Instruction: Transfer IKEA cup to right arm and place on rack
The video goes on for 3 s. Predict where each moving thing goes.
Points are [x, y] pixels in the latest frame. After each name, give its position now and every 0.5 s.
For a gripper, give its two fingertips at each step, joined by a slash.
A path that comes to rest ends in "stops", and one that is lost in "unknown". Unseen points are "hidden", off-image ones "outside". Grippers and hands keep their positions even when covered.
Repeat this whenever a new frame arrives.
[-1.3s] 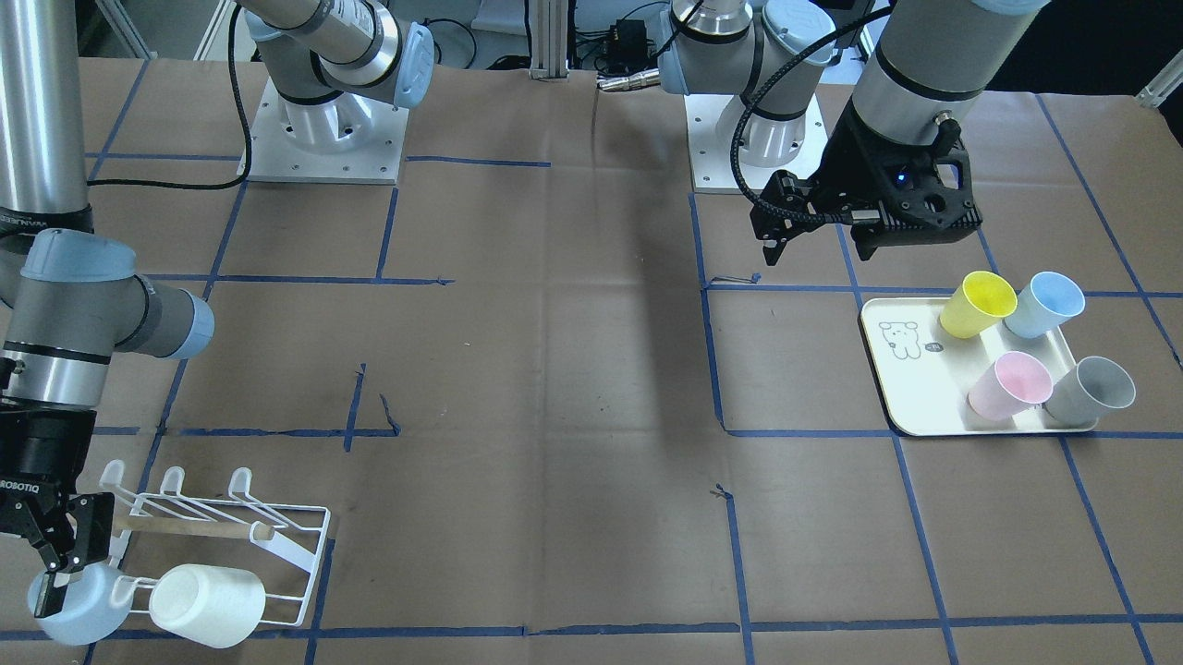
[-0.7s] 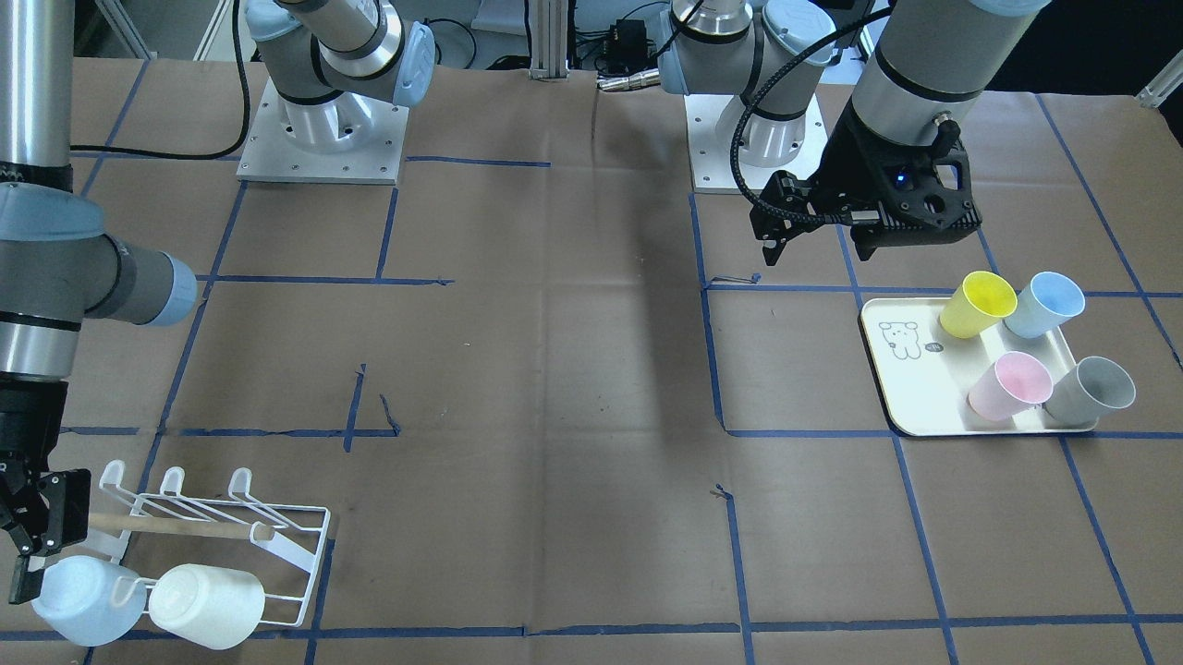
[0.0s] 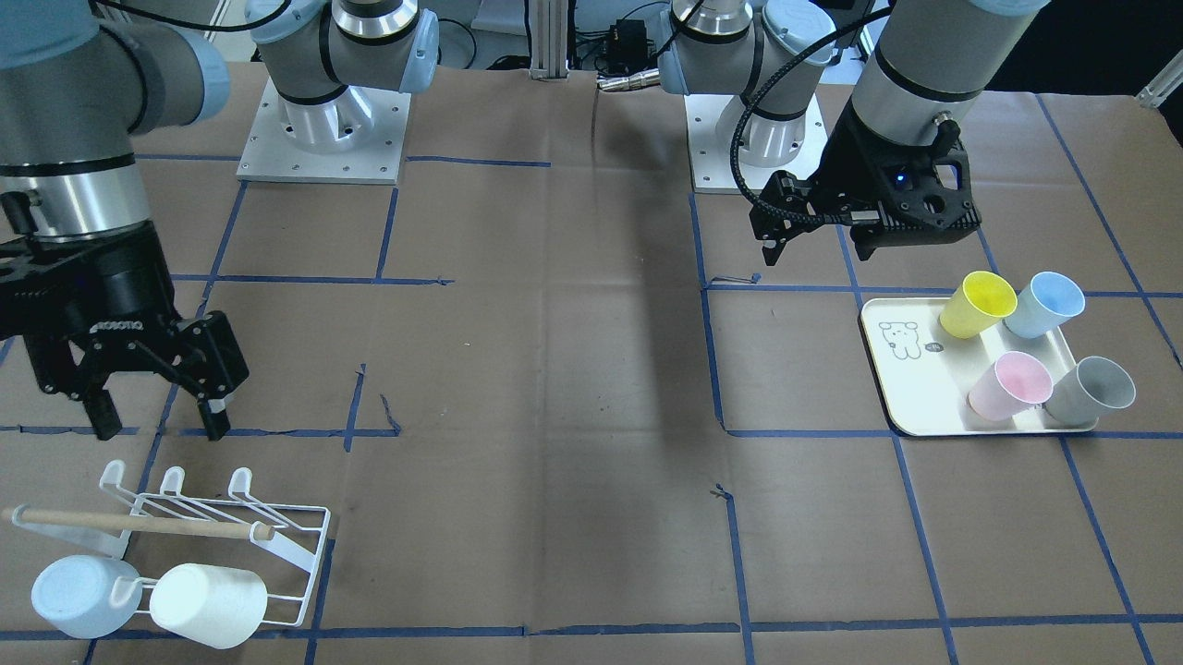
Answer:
robot's right gripper: [217, 433]/[117, 433] [318, 314]/[227, 310] [338, 233]/[250, 227] [345, 204]/[256, 199] stops

